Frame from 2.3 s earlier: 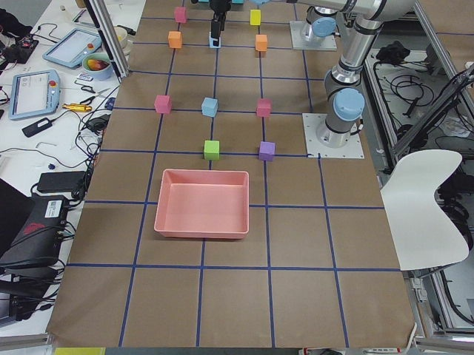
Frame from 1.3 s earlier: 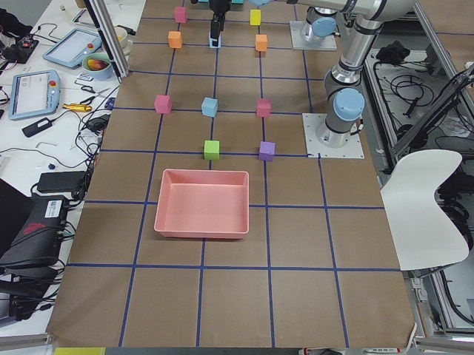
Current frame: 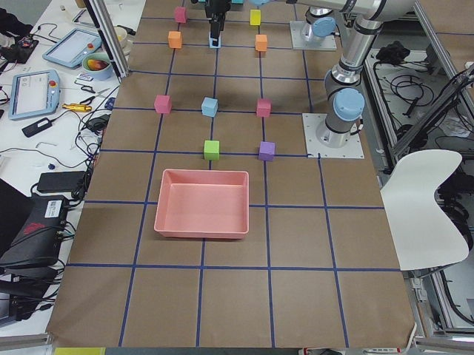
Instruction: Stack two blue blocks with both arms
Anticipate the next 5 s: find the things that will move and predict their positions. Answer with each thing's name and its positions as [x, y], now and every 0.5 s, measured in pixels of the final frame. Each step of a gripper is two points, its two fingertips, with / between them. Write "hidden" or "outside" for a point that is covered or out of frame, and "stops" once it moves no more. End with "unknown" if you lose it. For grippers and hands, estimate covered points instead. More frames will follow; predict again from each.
light blue block: [215, 41] [215, 41] [213, 39] [210, 37] [205, 48] [201, 61] [199, 69] [201, 72] [201, 72] [201, 72] hidden
robot's left gripper: [215, 48]/[220, 33] [215, 48]/[220, 33] [215, 48]/[219, 34] [215, 49]/[219, 34] [215, 48]/[220, 34] [215, 49]/[220, 34] [215, 50]/[220, 35] [213, 59]/[218, 44] [207, 82]/[211, 67] [203, 99]/[207, 86] [208, 114]/[212, 101]
robot's right gripper: [212, 24]/[214, 14] [212, 39]/[214, 30] [215, 44]/[216, 35] [212, 41]/[213, 35] [201, 44]/[202, 38] [197, 64]/[199, 57] [199, 73]/[202, 66] [201, 75]/[203, 68] [198, 70]/[203, 59] [199, 30]/[204, 21] [214, 9]/outside

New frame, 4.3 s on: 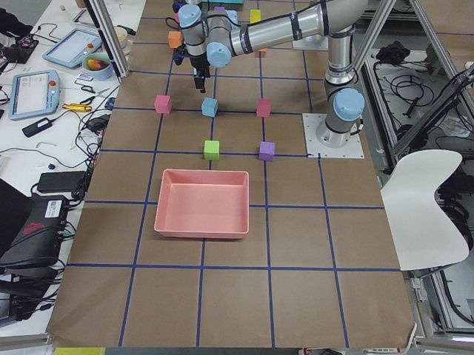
light blue block: [210, 107] [208, 107] [207, 106] [205, 99] [201, 82] [198, 66] [198, 59] stops
robot's left gripper: [204, 92]/[209, 78] [206, 110]/[209, 96] [210, 115]/[213, 104] [205, 110]/[207, 102] [197, 84]/[198, 76] [198, 65]/[198, 57] [199, 66]/[200, 59] [201, 67]/[202, 60] [201, 69]/[202, 62] [195, 66]/[196, 54] [192, 56]/[194, 42]
robot's right gripper: [195, 50]/[200, 40] [210, 16]/[214, 6] [217, 5]/outside outside outside outside stops

